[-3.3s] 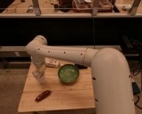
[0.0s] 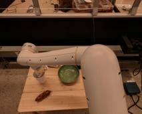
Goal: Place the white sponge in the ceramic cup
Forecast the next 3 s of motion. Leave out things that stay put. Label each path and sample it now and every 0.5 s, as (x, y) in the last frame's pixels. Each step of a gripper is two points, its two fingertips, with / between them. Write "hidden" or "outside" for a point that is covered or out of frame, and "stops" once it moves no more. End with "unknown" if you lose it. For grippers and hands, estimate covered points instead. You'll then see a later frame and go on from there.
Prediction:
white sponge: (39, 75) (39, 74) (39, 74) (38, 73) (38, 72) stops
robot's right gripper: (41, 71)/(40, 69) (40, 69)/(40, 68) (40, 69)/(39, 67) (40, 69)/(39, 67) (40, 70)/(38, 66) (42, 74)/(35, 64) (43, 75)/(35, 65)

